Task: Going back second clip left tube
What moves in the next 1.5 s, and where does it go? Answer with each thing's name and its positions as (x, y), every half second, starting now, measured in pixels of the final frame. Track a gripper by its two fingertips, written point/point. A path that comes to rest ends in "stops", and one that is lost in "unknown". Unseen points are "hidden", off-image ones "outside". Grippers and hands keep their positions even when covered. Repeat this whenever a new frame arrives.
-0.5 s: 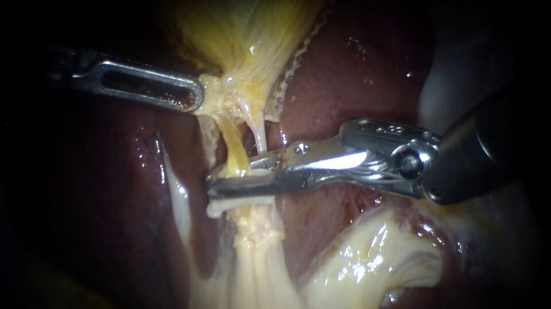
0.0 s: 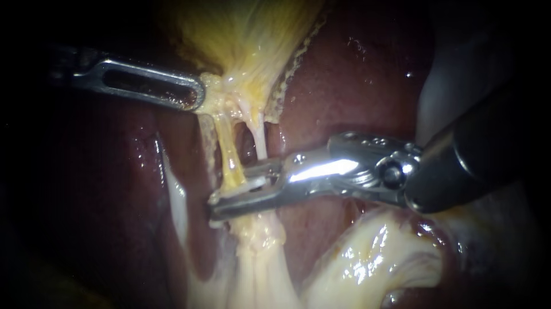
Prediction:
right gripper: (212, 197)/(211, 213) (254, 163)/(245, 213) (313, 147)/(313, 207) (341, 137)/(342, 198)

